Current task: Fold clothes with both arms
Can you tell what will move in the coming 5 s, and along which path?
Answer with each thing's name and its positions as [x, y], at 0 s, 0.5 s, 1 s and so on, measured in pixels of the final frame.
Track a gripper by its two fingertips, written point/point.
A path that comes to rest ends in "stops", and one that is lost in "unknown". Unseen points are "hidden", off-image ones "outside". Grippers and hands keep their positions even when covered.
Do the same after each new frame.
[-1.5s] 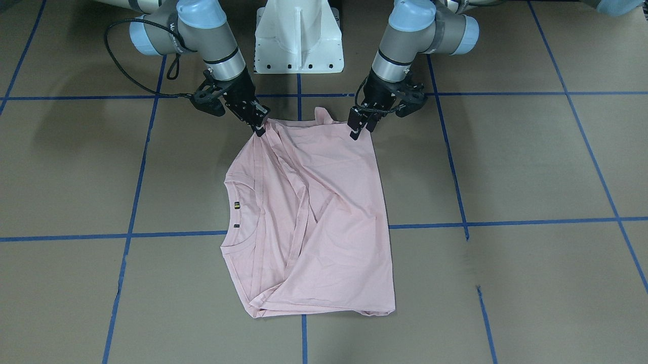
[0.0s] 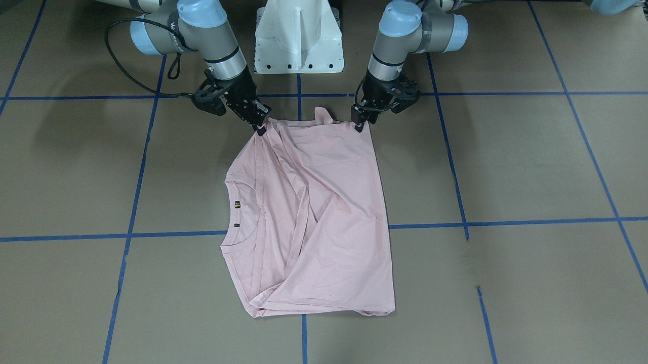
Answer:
pink t-shirt: [312, 221] [307, 205] [302, 188] [299, 197] [298, 214] [298, 219] [298, 223] stops
robot's left gripper: [370, 125]/[357, 132] [362, 127]/[361, 127] [351, 88]/[350, 88] [357, 124]/[356, 124] [373, 199]/[372, 199] [388, 249]/[387, 249] [441, 284]/[422, 289] [492, 261]/[472, 262] [642, 234]/[616, 229] outside outside
robot's right gripper: [263, 135]/[262, 135] [263, 135]/[262, 134] [252, 106]/[251, 106] [251, 159]/[250, 159] [252, 217]/[251, 216] [254, 255]/[248, 251] [225, 311]/[198, 296] [142, 320]/[104, 309] outside outside outside

